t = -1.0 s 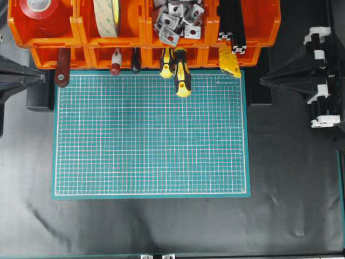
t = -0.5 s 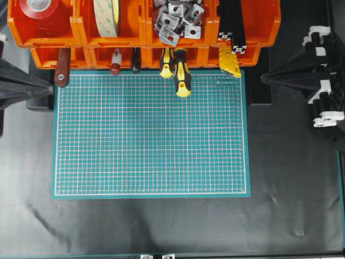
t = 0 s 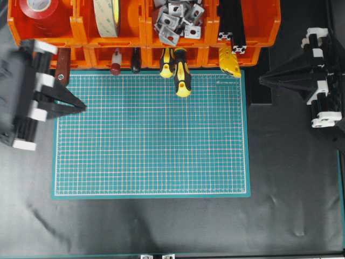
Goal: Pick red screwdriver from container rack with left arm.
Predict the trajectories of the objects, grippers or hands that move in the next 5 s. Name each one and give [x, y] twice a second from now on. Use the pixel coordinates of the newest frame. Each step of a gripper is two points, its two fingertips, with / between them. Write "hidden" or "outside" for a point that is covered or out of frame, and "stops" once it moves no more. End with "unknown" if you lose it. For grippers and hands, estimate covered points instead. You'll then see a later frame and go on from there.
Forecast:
red screwdriver: [117, 47] [117, 47] [117, 47] [117, 47] [117, 47] [117, 47] [117, 47] [118, 53] [123, 85] [127, 118] [133, 144]
robot's left gripper: [85, 103]/[84, 107] [101, 91]/[101, 95] [117, 94]/[117, 97] [120, 86]/[120, 89] [122, 68]/[122, 103] [119, 49]/[120, 86] [116, 51]/[116, 87] [117, 57]/[118, 80] [124, 64]/[124, 79] [111, 107]/[112, 122] [127, 172]/[124, 182]
robot's right gripper: [271, 72]/[270, 66] [270, 72]/[270, 66] [273, 74]/[272, 67] [271, 82]/[271, 76] [273, 82]/[272, 76] [275, 82]/[274, 76] [277, 83]/[275, 77] [276, 84]/[275, 77] [277, 87]/[276, 80] [278, 86]/[277, 80] [288, 85]/[287, 78]

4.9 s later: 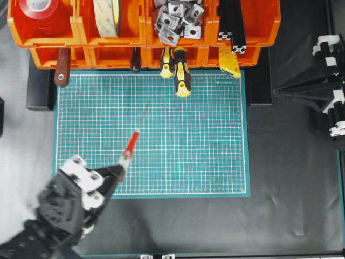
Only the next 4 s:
red screwdriver: [132, 145] [141, 139] [150, 133] [162, 132] [176, 135] [195, 134] [202, 131] [205, 129] [205, 129]
robot's left gripper: [121, 169]/[118, 179] [150, 161]/[145, 169] [151, 144]/[146, 153] [151, 145]/[145, 154] [153, 138]/[141, 161] [146, 133]/[141, 162] [97, 129]/[102, 167] [37, 94]/[37, 134] [6, 70]/[3, 111]

